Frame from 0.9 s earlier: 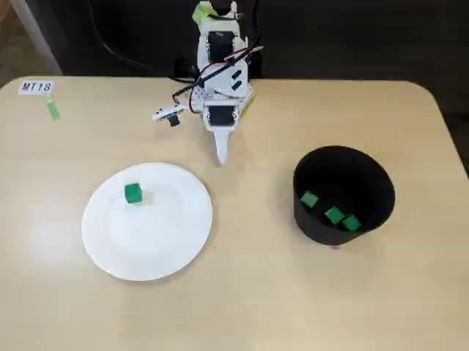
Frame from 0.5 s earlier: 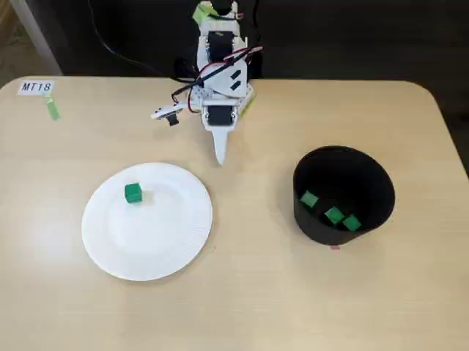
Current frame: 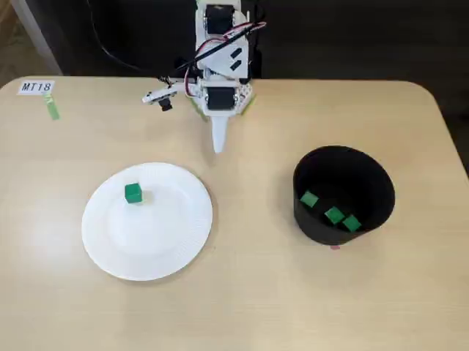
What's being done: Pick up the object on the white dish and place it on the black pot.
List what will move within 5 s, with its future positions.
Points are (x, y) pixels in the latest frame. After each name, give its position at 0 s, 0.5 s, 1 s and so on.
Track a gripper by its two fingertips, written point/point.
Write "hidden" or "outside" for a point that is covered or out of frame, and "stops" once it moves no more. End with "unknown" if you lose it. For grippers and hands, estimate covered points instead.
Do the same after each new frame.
green cube: (133, 193) (133, 193) (133, 193) (133, 193) (133, 193) (130, 194) (123, 190) (175, 149) (342, 136) (346, 171) (343, 176)
gripper: (217, 152)/(217, 152) (179, 160)/(179, 160) (165, 157)/(165, 157) (152, 174)/(133, 180) (146, 182)/(121, 190) (143, 188)/(126, 194) (107, 202)/(96, 205) (185, 147)/(179, 138) (347, 144)/(355, 139) (344, 173)/(354, 172) (337, 176)/(348, 176)

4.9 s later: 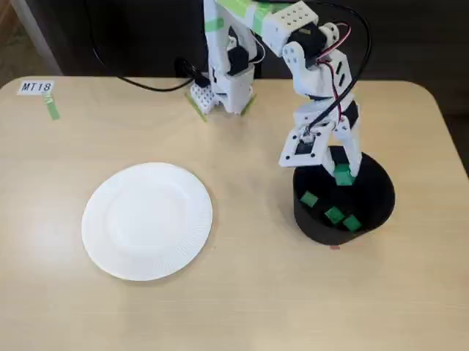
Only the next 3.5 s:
green cube: (344, 174) (340, 185) (336, 197) stops
gripper: (339, 176)/(350, 175) (337, 176)/(348, 176) (333, 175)/(371, 177) (274, 152)/(274, 152) (216, 138)/(216, 138) (224, 156)/(224, 156) (222, 159)/(222, 159) (221, 160)/(221, 160)

